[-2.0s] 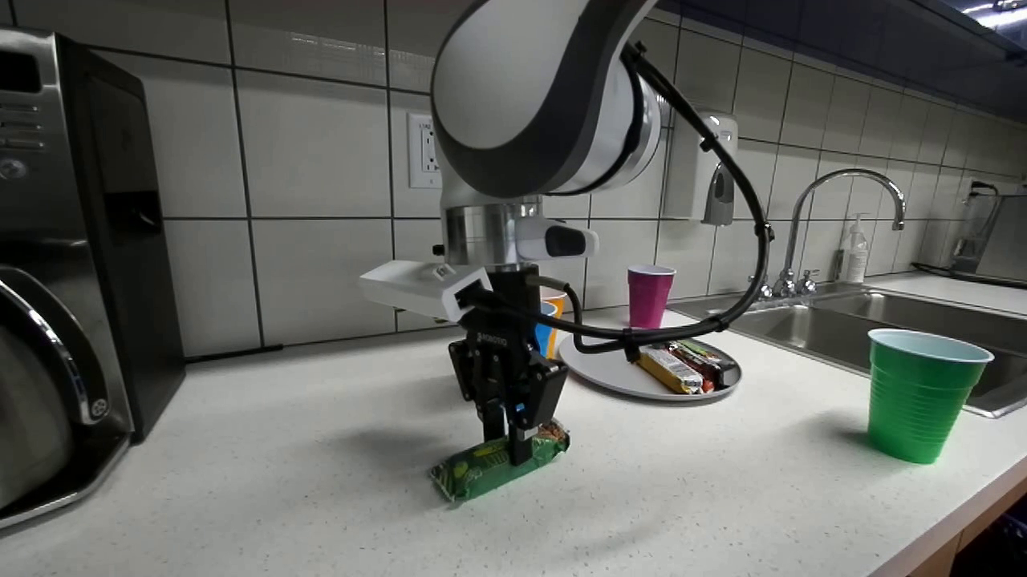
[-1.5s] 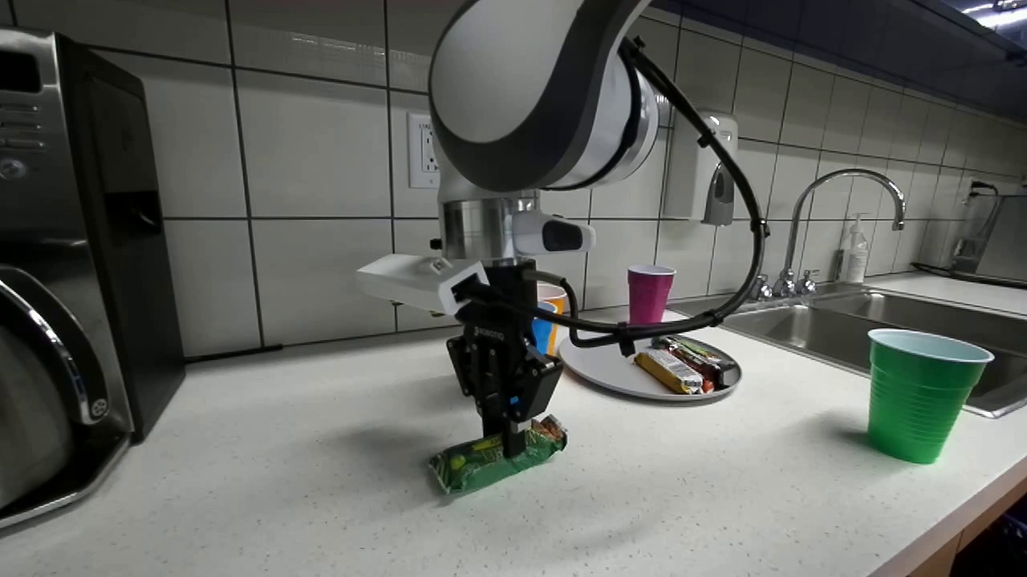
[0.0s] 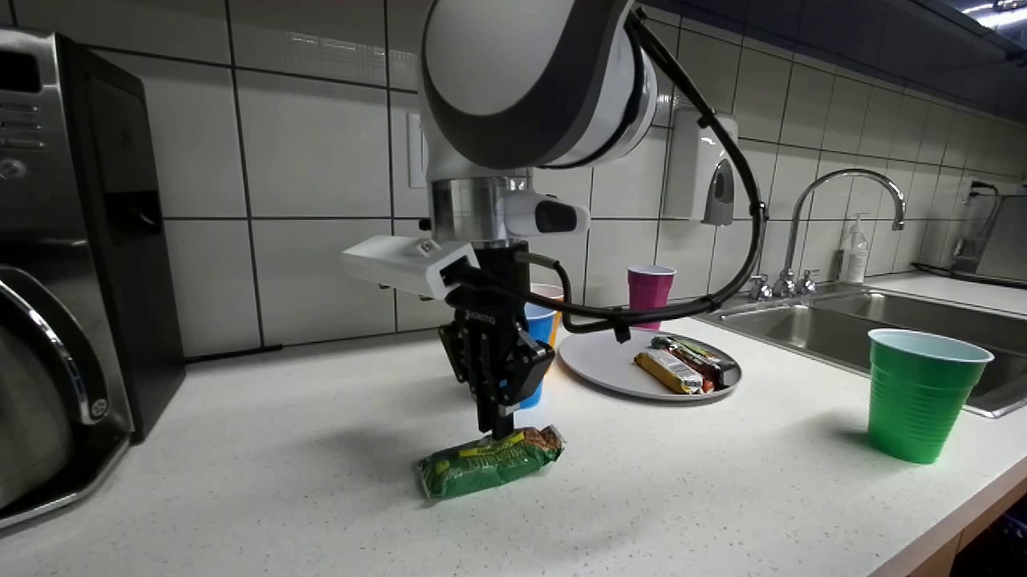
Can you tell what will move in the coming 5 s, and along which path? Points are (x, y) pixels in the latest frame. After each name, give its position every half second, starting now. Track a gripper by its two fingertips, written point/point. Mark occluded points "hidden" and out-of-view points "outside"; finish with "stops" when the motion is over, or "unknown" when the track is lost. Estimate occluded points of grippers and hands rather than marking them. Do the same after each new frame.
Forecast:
green snack bar: (489, 462) (489, 462) (489, 462) (489, 462) (489, 462) (489, 462) (488, 461) (487, 454) (489, 439) (502, 424) (531, 411)
gripper: (502, 434)/(490, 428) (523, 441)/(474, 418) (535, 444)/(470, 414) (534, 450)/(474, 417) (536, 466)/(478, 431) (530, 470)/(484, 440) (515, 465)/(494, 450) (515, 460)/(494, 445) (511, 442)/(490, 427) (528, 426)/(504, 412) (562, 414)/(534, 403)

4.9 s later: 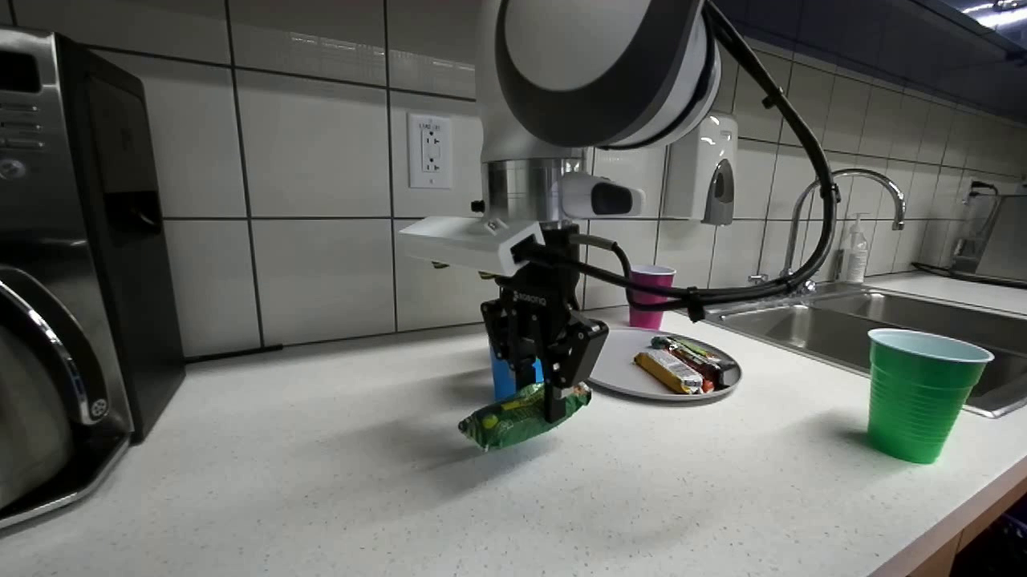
green snack bar: (523, 415) (554, 400) (583, 383) (605, 370) (613, 359) (620, 348) (619, 346) (613, 348) (610, 348) (623, 343) (628, 349)
gripper: (554, 417)/(527, 405) (582, 401)/(555, 391) (608, 383)/(580, 375) (632, 369)/(604, 363) (651, 359)/(623, 354) (648, 345)/(620, 342) (644, 344)/(617, 343) (634, 346)/(608, 346) (629, 348)/(605, 347) (643, 342)/(619, 342) (649, 347)/(625, 348)

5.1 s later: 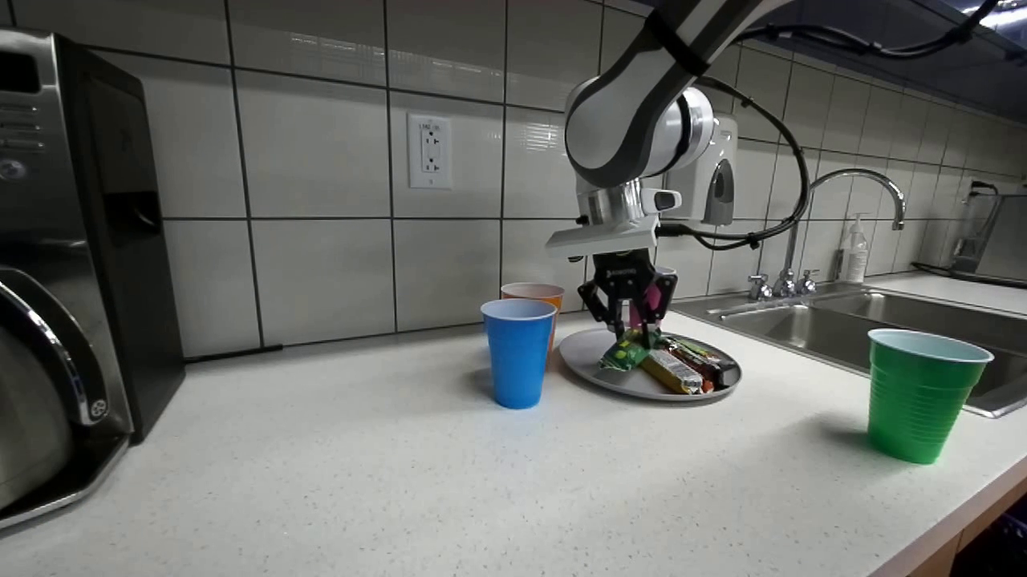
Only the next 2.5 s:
gripper: (648, 347)/(624, 348) (647, 348)/(614, 350) (659, 340)/(601, 343) (659, 329)/(601, 330) (681, 328)/(617, 328) (713, 324)/(642, 323)

